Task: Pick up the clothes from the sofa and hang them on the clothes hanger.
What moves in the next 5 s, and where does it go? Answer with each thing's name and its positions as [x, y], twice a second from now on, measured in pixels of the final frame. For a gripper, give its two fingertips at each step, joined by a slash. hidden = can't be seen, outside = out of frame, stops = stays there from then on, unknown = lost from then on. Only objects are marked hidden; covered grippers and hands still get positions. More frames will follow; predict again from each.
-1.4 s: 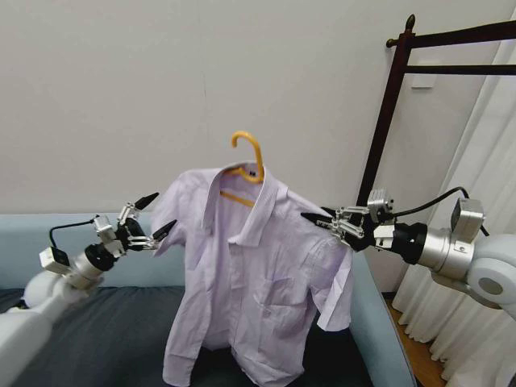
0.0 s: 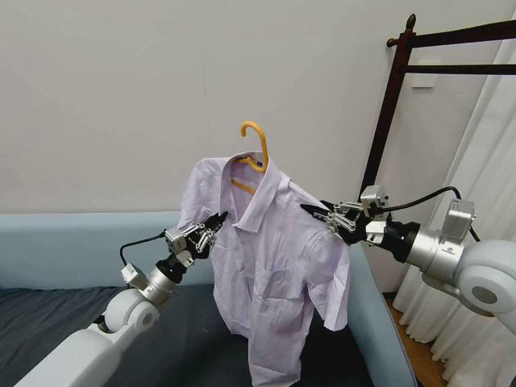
lavender shirt: [266, 262] [275, 256] [284, 251] [303, 243] [356, 227] [410, 211] [438, 200] [429, 197] [420, 199] [413, 200] [413, 194]
orange clothes hanger: [260, 180] [273, 173] [285, 165] [307, 155] [369, 133] [430, 112] [464, 99] [455, 100] [448, 105] [444, 109] [444, 111]
robot's left gripper: [222, 213]/[224, 214] [224, 204]/[224, 205] [222, 207]/[225, 208] [187, 255]/[205, 263] [174, 258]/[202, 268] [181, 256]/[208, 267] [179, 258]/[205, 268] [178, 259]/[204, 269] [175, 261]/[202, 271] [175, 268]/[202, 276] [176, 300]/[209, 301]
robot's right gripper: [308, 202]/[306, 204] [311, 205]/[309, 207] [308, 203]/[306, 204] [360, 164]/[357, 165] [455, 124]/[451, 125] [514, 122]/[510, 122] [471, 118]/[467, 119] [465, 122]/[462, 122] [455, 129]/[444, 129] [426, 159]/[394, 161] [366, 272]/[333, 277]

